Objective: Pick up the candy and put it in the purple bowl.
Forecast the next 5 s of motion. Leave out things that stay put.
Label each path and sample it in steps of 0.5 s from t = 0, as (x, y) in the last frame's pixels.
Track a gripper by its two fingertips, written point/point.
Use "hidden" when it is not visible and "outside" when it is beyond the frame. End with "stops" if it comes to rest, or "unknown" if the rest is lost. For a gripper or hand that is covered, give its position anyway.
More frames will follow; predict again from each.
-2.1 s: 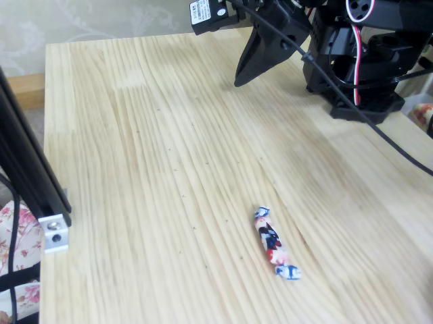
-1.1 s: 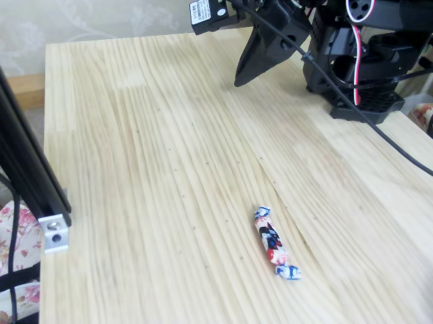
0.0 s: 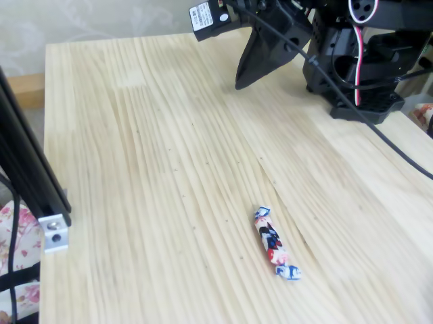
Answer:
black robot gripper: (236, 86)/(238, 88) (234, 78)/(235, 81) (231, 70)/(233, 73) (214, 54)/(217, 58) (224, 82)/(231, 85) (234, 110)/(245, 113) (244, 141)/(262, 142) (253, 183)/(293, 181) (249, 208)/(295, 207) (254, 227)/(301, 227) (260, 244)/(309, 246)

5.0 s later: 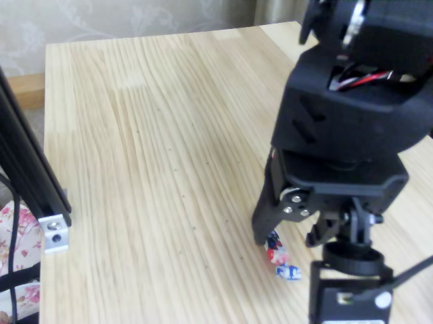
wrapped candy: (273, 244) (273, 244) (286, 237) hidden hidden hidden hidden hidden hidden hidden hidden
black robot gripper: (260, 244)/(309, 246) (249, 250)/(299, 251) (272, 240)/(295, 239) outside outside outside outside outside outside (357, 142)/(362, 147) (306, 116)/(310, 120)

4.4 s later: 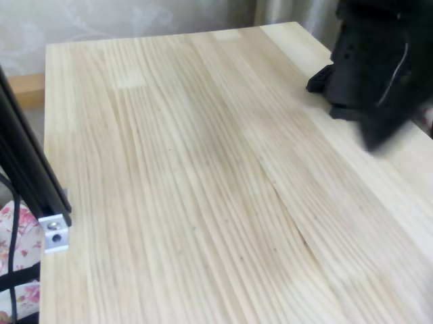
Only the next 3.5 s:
black robot gripper: (367, 147)/(372, 152) (316, 121)/(321, 126) (266, 95)/(269, 99) (216, 70)/(218, 73) (221, 77)/(223, 81) (225, 85)/(227, 88) stops

